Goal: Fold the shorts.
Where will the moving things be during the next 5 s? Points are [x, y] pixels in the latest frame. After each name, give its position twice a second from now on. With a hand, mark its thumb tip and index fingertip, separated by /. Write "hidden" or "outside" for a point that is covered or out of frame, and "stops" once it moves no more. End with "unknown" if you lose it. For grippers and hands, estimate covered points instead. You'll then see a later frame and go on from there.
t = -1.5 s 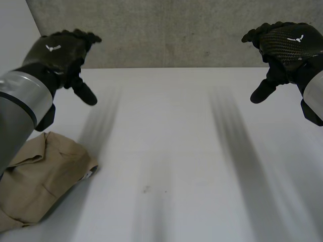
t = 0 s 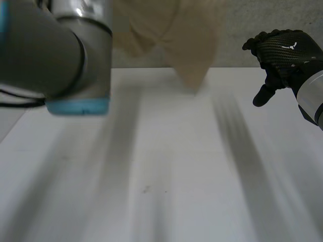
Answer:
khaki shorts: [166, 29] [183, 132] [183, 145] [183, 144] [184, 142] [185, 137] [195, 126] [196, 120] [166, 92] [163, 105] [174, 129]
left robot hand: outside [179, 151]/[190, 115] [107, 114]/[111, 61] [93, 129]/[98, 83] [94, 131]/[98, 85] [94, 132]/[98, 86] [97, 139]/[103, 100] [110, 141]/[114, 121] outside outside [111, 59]/[113, 28]
right robot hand: [256, 103]/[244, 48] [253, 109]/[240, 55] [228, 143]/[211, 92] [167, 201]/[151, 153] [170, 197]/[156, 160] [177, 184]/[165, 154] [200, 138]/[184, 102] [217, 115]/[202, 81] [270, 45]/[271, 25] [267, 46]/[266, 28] [240, 78]/[233, 48]

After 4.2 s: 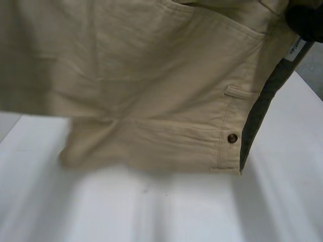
khaki shorts: [154, 81] [170, 121] [175, 130] [175, 130] [175, 130] [175, 130] [175, 130] [175, 129] [175, 122] stops
left robot hand: outside [107, 63]/[110, 45] [115, 55]/[116, 10] [117, 132]/[122, 85] [122, 188]/[129, 147] [124, 193]/[129, 157] [122, 182]/[126, 153] [121, 171]/[124, 151] [112, 147]/[114, 131] [106, 136]/[108, 123] [107, 138]/[109, 124]
right robot hand: [292, 18]/[298, 3] [250, 65]/[245, 46] [239, 82]/[231, 41] [247, 131]/[235, 96] [249, 155]/[237, 132] [246, 154]/[236, 134] [245, 151]/[237, 133] [245, 151]/[239, 134] [250, 149]/[239, 128] [244, 155]/[233, 134] [242, 152]/[229, 134]

